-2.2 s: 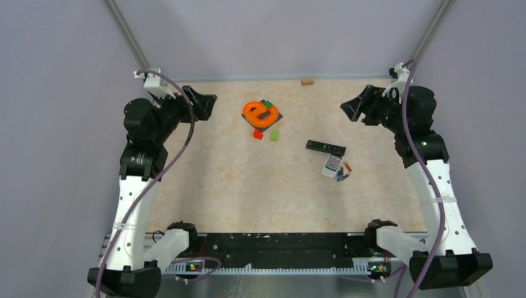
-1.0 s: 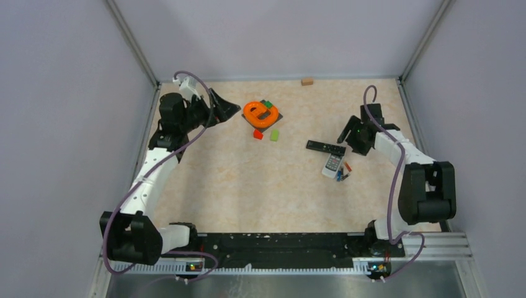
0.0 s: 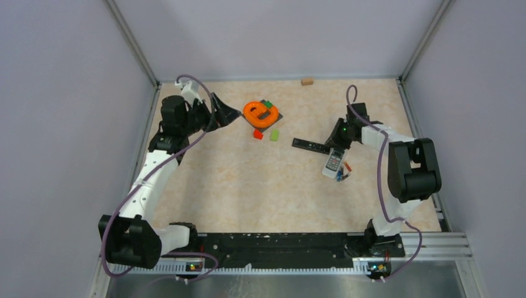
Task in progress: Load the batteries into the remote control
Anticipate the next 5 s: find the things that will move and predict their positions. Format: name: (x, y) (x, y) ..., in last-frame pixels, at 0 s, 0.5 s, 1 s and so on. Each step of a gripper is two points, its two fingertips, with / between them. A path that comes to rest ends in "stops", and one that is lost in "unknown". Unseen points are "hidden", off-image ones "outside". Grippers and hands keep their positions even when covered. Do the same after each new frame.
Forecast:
black remote control: (311, 146) (311, 146) (312, 150) (313, 156) (313, 156) (313, 156) (313, 156) (313, 156) (305, 162) (296, 168) (295, 168)
robot's left gripper: (224, 118)/(240, 112) (223, 119)/(239, 113) (246, 132)/(262, 130) (266, 153)/(284, 155) (293, 148)/(307, 153) (300, 155)/(314, 163) (300, 156)/(316, 165) (304, 158)/(313, 165) (302, 162)/(309, 166) (290, 174)/(296, 174) (291, 173)/(297, 171)
robot's right gripper: (325, 144)/(329, 146) (312, 133)/(316, 134) (300, 145)/(303, 145) (302, 145)/(306, 146) (345, 132)/(351, 135) (347, 150)/(353, 154) (346, 154)/(353, 157) (346, 155)/(352, 159) (338, 156)/(345, 160) (305, 157)/(316, 166) (296, 162)/(303, 172)

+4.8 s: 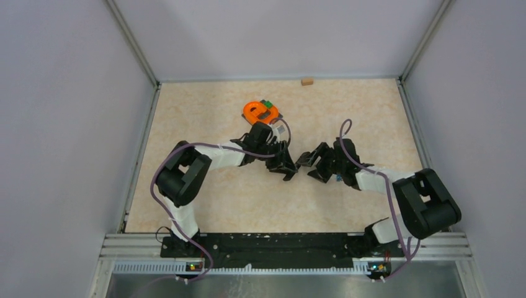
black remote control: (295, 167) (293, 169) (297, 162) (290, 159) (286, 157) (281, 154) (280, 150) (279, 146) (273, 135) (268, 131) (262, 126)
robot's left gripper: (291, 172)/(297, 171) (289, 175)/(295, 173) (284, 163)/(297, 162) (283, 141)/(296, 142) (286, 143)/(293, 143) (285, 141)/(290, 142) (286, 131)/(287, 135) (286, 124)/(287, 130) (267, 116)/(280, 114) (263, 125)/(274, 123) (265, 126)/(268, 125)
robot's right gripper: (299, 162)/(307, 172) (293, 165)/(294, 167) (296, 159)/(297, 160) (286, 154)/(288, 154) (282, 152)/(284, 152) (276, 154)/(292, 150) (273, 158)/(282, 148) (272, 153)/(275, 147) (265, 137)/(272, 134) (262, 141)/(270, 138) (255, 145)/(270, 139)

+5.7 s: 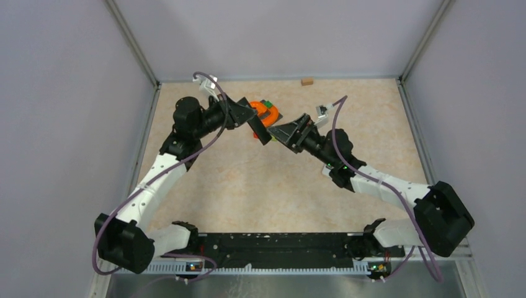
robot's left gripper: (254, 111)/(257, 111) (255, 106)/(256, 105) (255, 107)/(256, 105) (251, 108)/(252, 106) (248, 110)/(249, 108) (249, 107)/(250, 106) (256, 105)/(257, 103) (252, 99)/(253, 97) (251, 101)/(252, 100) (251, 104)/(252, 103) (250, 106)/(252, 105)
robot's right gripper: (268, 128)/(275, 135) (262, 121)/(260, 126) (261, 124)/(260, 125) (263, 131)/(262, 132) (259, 121)/(256, 126) (254, 118)/(254, 119) (261, 118)/(261, 119) (259, 118)/(259, 124) (263, 125)/(263, 129) (264, 131)/(265, 135) (264, 131)/(265, 137)

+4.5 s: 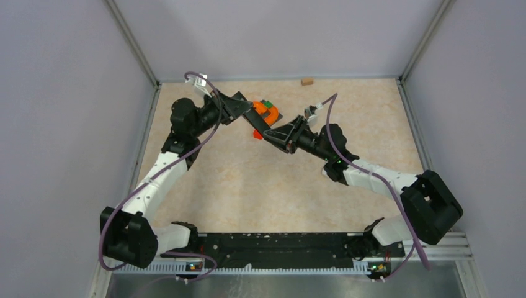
black remote control: (252, 116) (252, 117) (252, 118) (252, 118) (251, 118) (250, 120) (247, 123) (232, 130) (234, 129) (242, 134) (248, 140)
black battery cover: (262, 129) (262, 130) (261, 131) (261, 131) (261, 131) (259, 132) (260, 136) (275, 148) (287, 168) (291, 171) (291, 171)
robot's left gripper: (251, 104)/(252, 103) (251, 106)/(252, 105) (251, 107)/(252, 106) (250, 106)/(251, 105) (251, 107)/(252, 106) (251, 112)/(252, 111) (247, 113)/(249, 112) (229, 121)/(232, 120) (234, 121)/(236, 120) (241, 125)/(244, 125) (248, 130)/(250, 130)
robot's right gripper: (264, 132)/(265, 136) (264, 131)/(265, 137) (264, 134)/(265, 137) (264, 132)/(265, 135) (264, 132)/(264, 135) (264, 132)/(265, 136) (263, 132)/(263, 133) (276, 151)/(277, 152) (287, 169)/(289, 171) (301, 161)/(308, 164) (343, 164)/(348, 165)

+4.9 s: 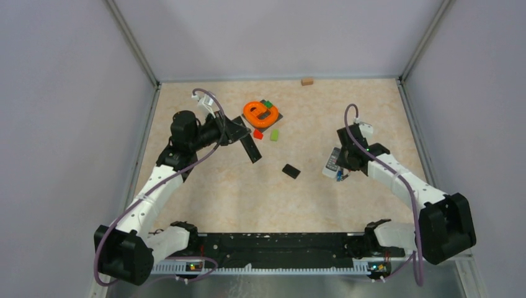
black remote control: (247, 140) (250, 140) (251, 141) (251, 142) (252, 144) (253, 145) (254, 145) (255, 146) (258, 147) (261, 148) (273, 152)
red-orange battery: hidden hidden (348, 166) (348, 166) hidden (309, 183) (311, 187) (312, 188) (311, 184) (310, 180) (299, 175)
robot's left gripper: (248, 130)/(250, 130) (251, 130)/(252, 130) (252, 131)/(254, 130) (253, 131)/(254, 131) (253, 132)/(254, 131) (255, 134)/(256, 134) (256, 134)/(258, 134) (256, 135)/(257, 135) (256, 135)/(257, 135) (263, 138)/(264, 138) (280, 147)/(281, 146)
robot's right gripper: (341, 162)/(346, 163) (349, 168)/(357, 169) (347, 168)/(355, 169) (347, 163)/(350, 164) (350, 157)/(352, 158) (316, 164)/(317, 164) (311, 185)/(314, 185) (310, 187)/(316, 187) (311, 189)/(314, 189) (311, 181)/(312, 181) (293, 162)/(294, 162)

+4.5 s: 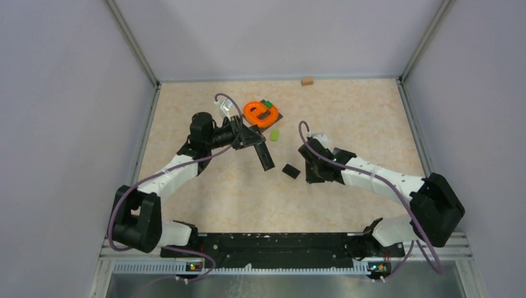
black remote control: (261, 148) (275, 153) (283, 155) (284, 155) (284, 156) (284, 156) (284, 156) (284, 156) (284, 156) (283, 150) (281, 143)
red-orange battery: (310, 179) (298, 174) (291, 172) (292, 172) (292, 172) (292, 172) (292, 171) (291, 170) (291, 169) (289, 160) (289, 151)
robot's left gripper: (264, 139)/(265, 138) (281, 147)/(283, 146) (286, 146)/(287, 145) (287, 147)/(288, 146) (288, 148)/(289, 147) (289, 150)/(290, 148) (289, 149)/(290, 148) (289, 149)/(290, 147) (288, 148)/(289, 146) (287, 147)/(288, 145) (283, 135)/(284, 132)
robot's right gripper: (309, 178)/(310, 178) (291, 162)/(292, 162) (290, 169)/(291, 168) (289, 169)/(291, 169) (288, 169)/(292, 168) (288, 167)/(293, 167) (290, 164)/(291, 164) (288, 163)/(293, 163) (290, 163)/(291, 163) (287, 154)/(292, 155) (292, 154)/(307, 162)

